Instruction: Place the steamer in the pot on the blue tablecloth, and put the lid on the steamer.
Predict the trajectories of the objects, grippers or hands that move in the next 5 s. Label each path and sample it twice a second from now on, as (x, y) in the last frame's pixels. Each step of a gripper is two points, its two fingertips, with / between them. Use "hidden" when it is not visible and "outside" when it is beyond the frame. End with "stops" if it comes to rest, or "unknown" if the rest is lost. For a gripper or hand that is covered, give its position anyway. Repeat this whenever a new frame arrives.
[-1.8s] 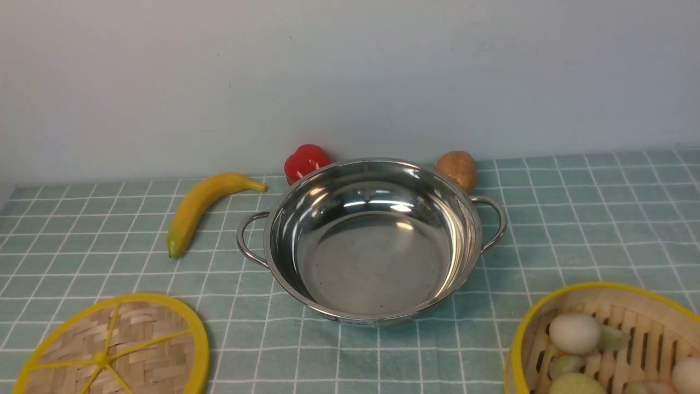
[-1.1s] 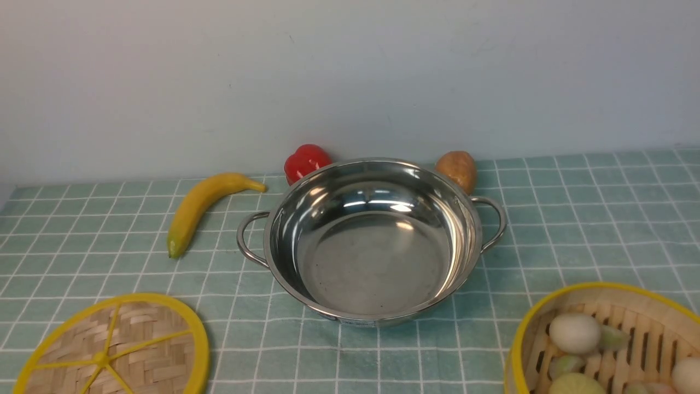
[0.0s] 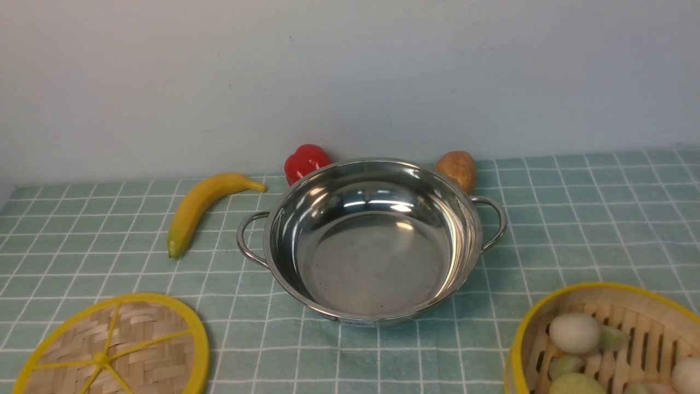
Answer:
yellow-rimmed bamboo steamer: (615, 363) (615, 363) (615, 363) (615, 363) (615, 363) (615, 363) (615, 363) (615, 352) (623, 333) (537, 236) (407, 137)
robot's right gripper: outside (628, 337)/(647, 324) (583, 287)/(603, 275) (505, 360)/(531, 351) (508, 385)/(534, 375) (501, 389)/(534, 379) outside outside (554, 389)/(560, 386) (481, 256)/(487, 253) (354, 199)/(358, 195)

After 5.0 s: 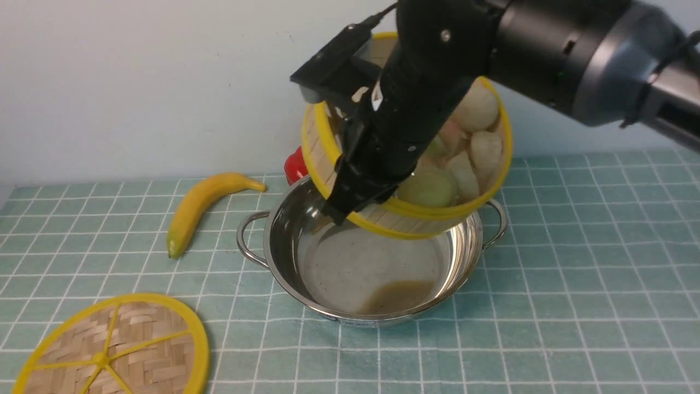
yellow-rimmed bamboo steamer: (407, 137) (375, 193) (371, 226) (371, 234) stops
robot's right gripper: (354, 199)/(358, 195) (340, 251)/(343, 246) (339, 281)/(341, 276) (343, 300)/(346, 296) (332, 298)/(347, 269) (312, 245)/(335, 211) (335, 116)/(335, 116) (338, 79)/(339, 79) outside outside outside

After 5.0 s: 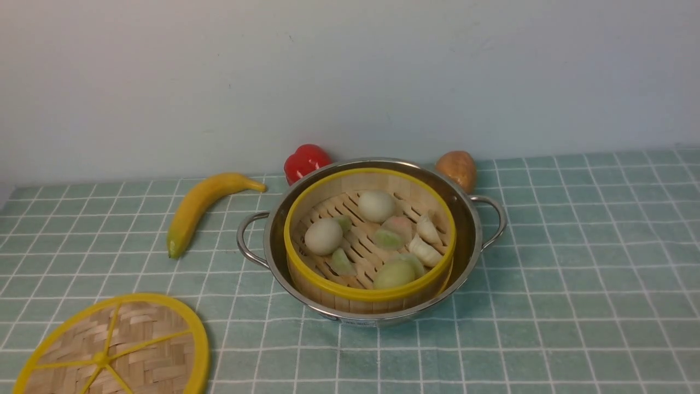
yellow-rimmed woven lid: (109, 363) (109, 363) (109, 363) (109, 363) (109, 363) (109, 363) (109, 363) (110, 364) (111, 364) (175, 300) (255, 220)
robot's left gripper: outside outside outside (12, 384)/(43, 380) outside outside (54, 362)/(83, 361) (84, 346)/(110, 343) (92, 360)/(115, 355) (91, 335)/(105, 333) (92, 162)/(106, 166)

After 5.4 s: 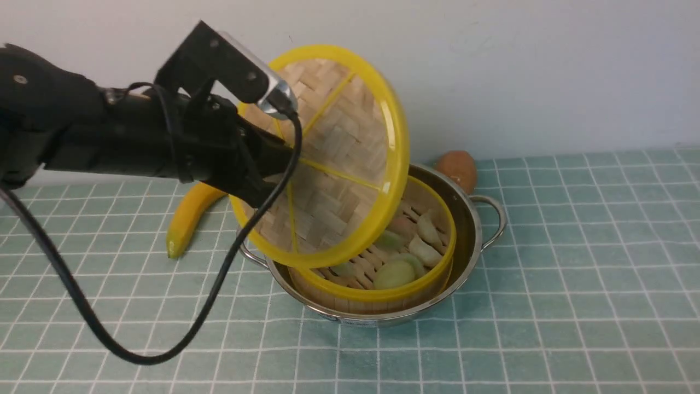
yellow-rimmed woven lid: (318, 156) (338, 171) (353, 184) (344, 188) (344, 195) (356, 204) (362, 208) (361, 203) (360, 195) (361, 201) (363, 208)
robot's left gripper: (284, 152)/(292, 160) (327, 169)/(334, 177) (318, 176)/(326, 183) (310, 163)/(318, 171) (316, 188)/(323, 195) (343, 192)/(350, 201) (343, 190)/(350, 198) (343, 189)/(350, 198) (340, 178)/(347, 187) (342, 188)/(348, 197) (346, 181)/(352, 189)

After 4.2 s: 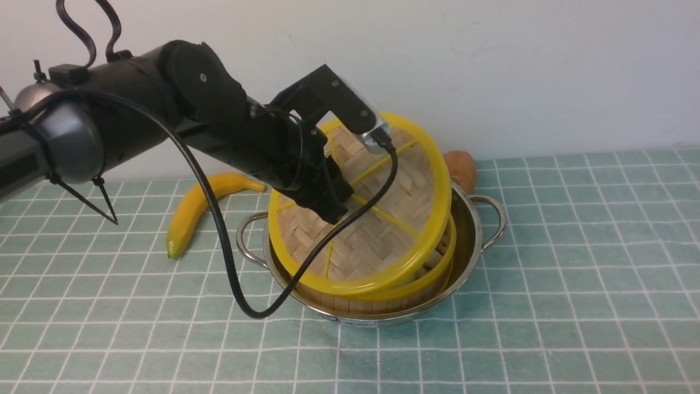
yellow-rimmed woven lid: (360, 202) (362, 200) (363, 213) (372, 222) (379, 225) (377, 212) (372, 215) (371, 222) stops
robot's left gripper: (340, 186)/(346, 194) (344, 182)/(350, 190) (347, 192)/(353, 200) (355, 190)/(361, 198) (384, 200)/(389, 209) (365, 187)/(371, 195) (361, 186)/(367, 194) (365, 189)/(370, 197) (371, 196)/(376, 204) (369, 188)/(378, 202) (350, 90)/(381, 123)

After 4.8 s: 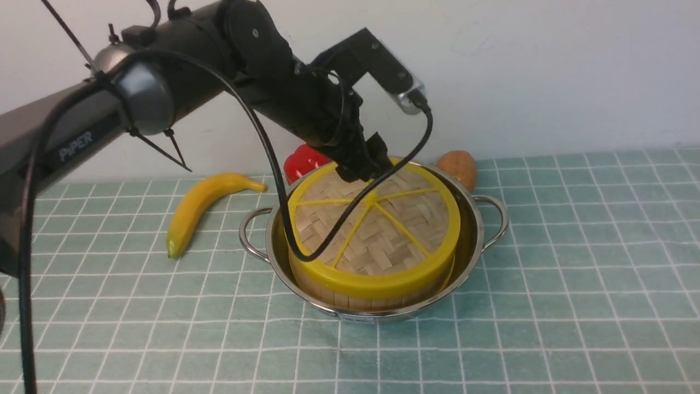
robot's left gripper: (360, 136)/(386, 171) outside outside (392, 132)/(394, 133) (425, 10)/(429, 12) outside (52, 277)/(68, 281) (49, 364)/(68, 368) outside outside outside

